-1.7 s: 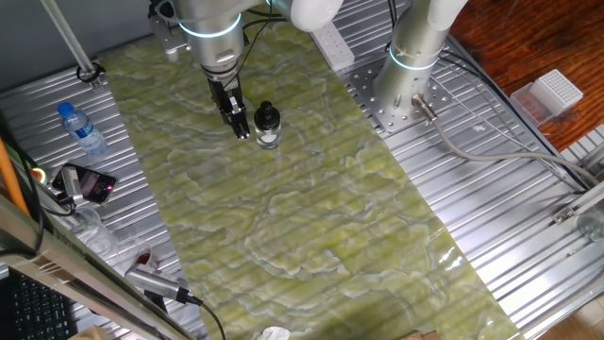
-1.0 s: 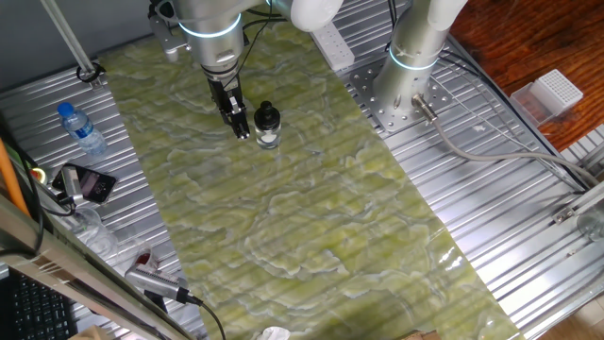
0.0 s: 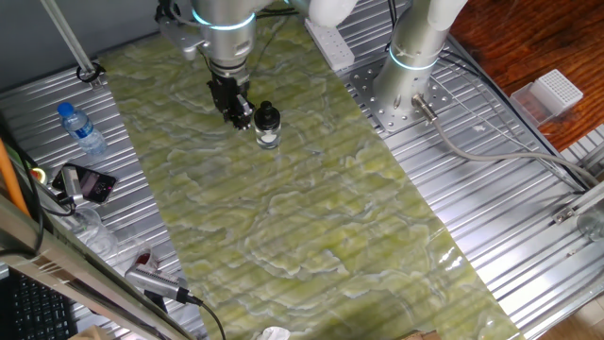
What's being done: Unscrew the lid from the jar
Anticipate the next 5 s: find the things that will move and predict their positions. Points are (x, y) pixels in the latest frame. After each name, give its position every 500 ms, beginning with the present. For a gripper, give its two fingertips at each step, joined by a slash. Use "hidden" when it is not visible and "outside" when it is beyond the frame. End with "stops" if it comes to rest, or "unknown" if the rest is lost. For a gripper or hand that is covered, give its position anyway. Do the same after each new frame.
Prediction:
gripper: (240, 132)/(226, 118) (234, 126)/(232, 125) (233, 126)/(233, 126) (234, 125)/(234, 125) (234, 124)/(234, 124) (234, 123)/(234, 123) (238, 120)/(232, 115) (248, 121)/(233, 108) (258, 123)/(230, 99) (260, 120)/(232, 97) (264, 124)/(237, 101)

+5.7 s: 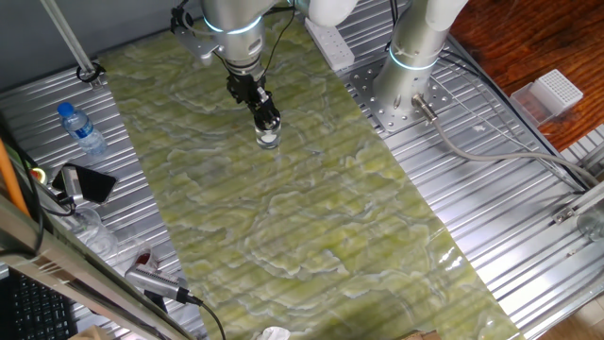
gripper: (269, 124)/(241, 101) (270, 122)/(242, 100) (274, 124)/(246, 103) (275, 127)/(247, 106) (275, 126)/(248, 103) (276, 125)/(252, 106) (277, 125)/(250, 103) (276, 126)/(249, 104) (276, 127)/(251, 106) (274, 126)/(253, 109) (272, 126)/(255, 113)

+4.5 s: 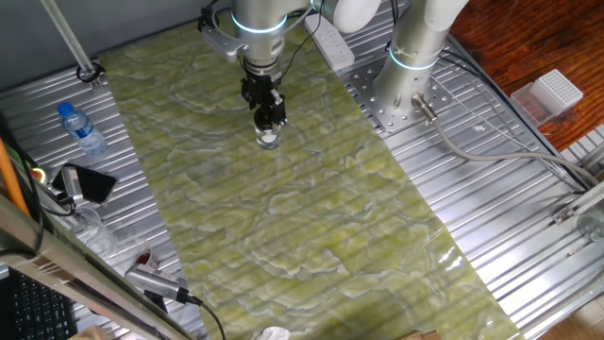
gripper: (274, 127)/(253, 109) (272, 127)/(254, 112) (272, 126)/(254, 113) (273, 125)/(253, 114) (274, 123)/(252, 116) (275, 121)/(251, 117) stops

